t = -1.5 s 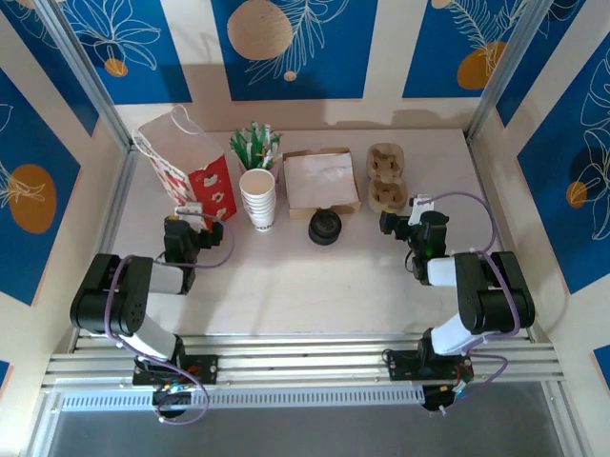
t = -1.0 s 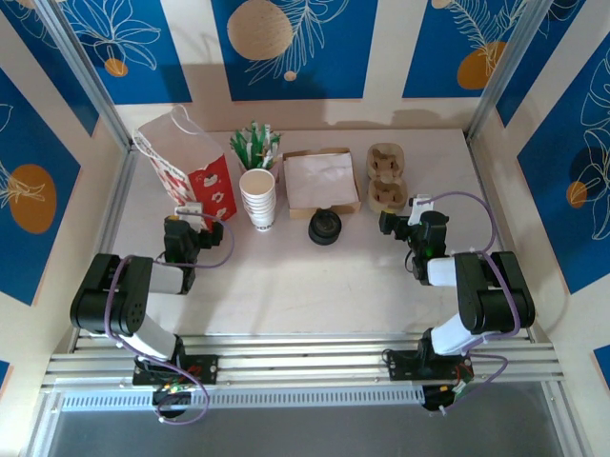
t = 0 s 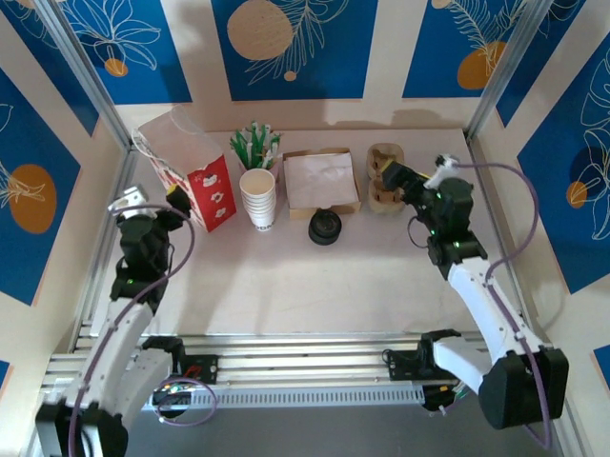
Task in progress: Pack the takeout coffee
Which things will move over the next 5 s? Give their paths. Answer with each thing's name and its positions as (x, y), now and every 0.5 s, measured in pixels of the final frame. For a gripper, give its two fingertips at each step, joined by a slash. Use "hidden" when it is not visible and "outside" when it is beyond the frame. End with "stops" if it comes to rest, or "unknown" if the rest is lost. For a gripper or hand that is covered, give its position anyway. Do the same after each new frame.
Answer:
white paper cup: (258, 190) (258, 190) (258, 190) (258, 190) (258, 190) (256, 190) (254, 188) (252, 184) (262, 194) (292, 234) (311, 270)
robot's left gripper: (138, 203)/(173, 188) (136, 227)/(172, 212) (143, 232)/(181, 220) (145, 233)/(183, 222) (146, 233)/(184, 222) (147, 233)/(185, 223) (153, 233)/(191, 224) stops
robot's right gripper: (391, 163)/(417, 175) (291, 189)/(316, 184) (269, 187)/(286, 183) (268, 180)/(280, 178) (268, 181)/(276, 179) (271, 180)/(271, 180) (268, 176)/(268, 176) (267, 174)/(268, 174) (263, 159)/(264, 159) (301, 196)/(302, 196) (331, 262)/(331, 261)

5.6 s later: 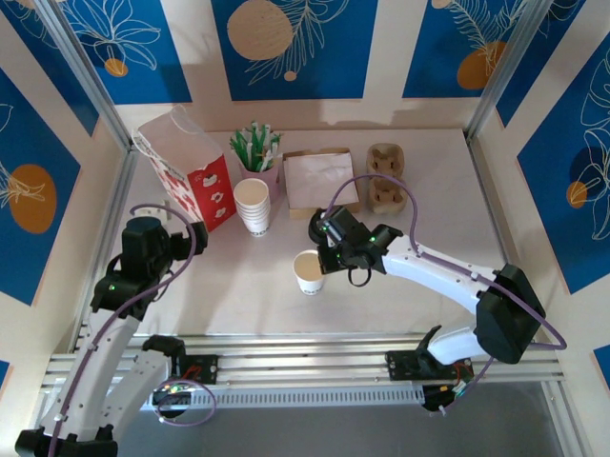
robot's right gripper: (325, 259)/(326, 259) (316, 245)/(336, 240) (320, 226)/(347, 222) (312, 225)/(338, 218) (316, 225)/(339, 219) (316, 225)/(337, 219) (316, 220)/(336, 215) (319, 223)/(345, 218) stops

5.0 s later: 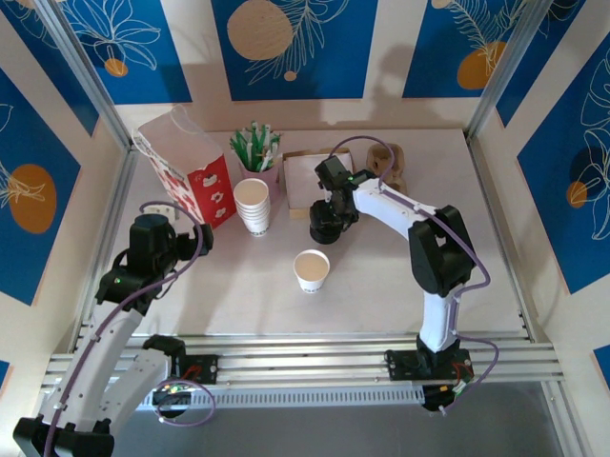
black cup lid: (326, 223) (328, 215) (320, 230) (314, 263) stops
robot's left gripper: (167, 233)/(204, 228) (167, 233)/(204, 228) (167, 233)/(204, 228) (167, 233)/(204, 228) (167, 233)/(204, 228) (167, 233)/(204, 228) (167, 233)/(204, 228) (172, 233)/(209, 230) (182, 235)/(218, 235) (187, 238)/(222, 238) (188, 237)/(224, 238)
robot's right gripper: (319, 222)/(341, 218) (320, 218)/(342, 214) (312, 229)/(335, 222) (306, 267)/(326, 256) (305, 268)/(325, 255) (303, 269)/(323, 255) (304, 270)/(324, 256) (304, 271)/(324, 258) (304, 272)/(324, 260) (303, 269)/(324, 256) (303, 269)/(326, 255)

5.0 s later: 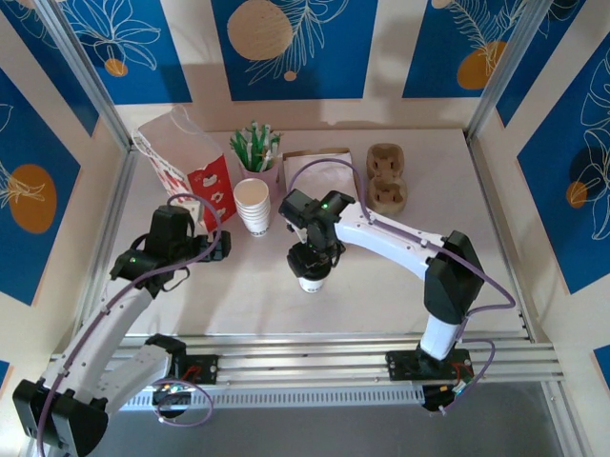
robot's left gripper: (188, 237)/(224, 238) (190, 239)/(226, 240) (192, 240)/(228, 241) (193, 239)/(228, 240) (208, 240)/(242, 242) (249, 255)/(278, 254) (254, 254)/(281, 252) (257, 256)/(282, 251) (272, 267)/(299, 263) (279, 270)/(306, 268) (285, 271)/(312, 268)
robot's right gripper: (303, 269)/(326, 255) (302, 267)/(327, 252) (301, 270)/(327, 254) (299, 270)/(328, 252) (298, 276)/(327, 257) (294, 281)/(320, 258) (294, 281)/(319, 256) (297, 274)/(322, 250) (333, 259)/(355, 256) (338, 276)/(354, 283) (333, 278)/(345, 286)

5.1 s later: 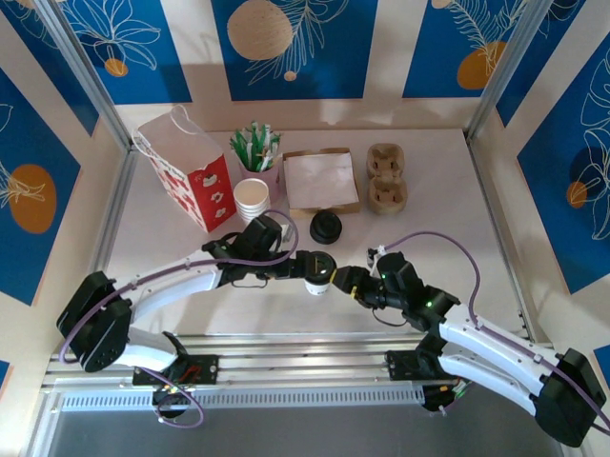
robot's left gripper: (287, 271)/(313, 269) (290, 271)/(316, 268) (294, 270)/(319, 268) (296, 271)/(321, 268) (300, 272)/(324, 269) (300, 273)/(325, 270) (299, 268)/(327, 267) (273, 227)/(303, 225) (194, 238)/(232, 244) (187, 245)/(226, 250) (188, 245)/(226, 251)
robot's right gripper: (332, 278)/(344, 286) (334, 273)/(344, 282) (341, 273)/(350, 282) (344, 272)/(353, 283) (344, 268)/(354, 279) (350, 268)/(364, 279) (348, 261)/(368, 271) (337, 250)/(367, 255) (313, 266)/(347, 254) stops

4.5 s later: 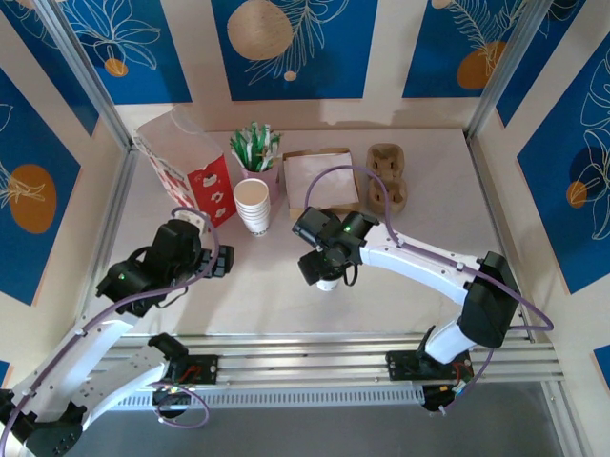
white paper cup: (328, 269) (327, 269) (327, 269) (339, 263) (378, 246) (422, 229) (438, 223) stops
black cup lid: (329, 264) (328, 264) (327, 265) (340, 258) (381, 241) (425, 222) (441, 214) stops
robot's left gripper: (187, 245)/(226, 250) (188, 245)/(226, 251) (189, 246)/(227, 252) (190, 246)/(228, 252) (193, 247)/(230, 253) (198, 248)/(235, 256) (199, 248)/(235, 257) (199, 248)/(235, 257) (176, 242)/(216, 247) (146, 243)/(188, 241) (146, 243)/(189, 240)
robot's right gripper: (314, 271)/(345, 254) (316, 268)/(345, 254) (315, 268)/(342, 256) (323, 264)/(346, 254) (375, 233)/(401, 233) (427, 214)/(451, 224) (433, 210)/(458, 222) (431, 207)/(461, 221) (400, 188)/(433, 197) (273, 195)/(300, 190) (262, 193)/(279, 188)

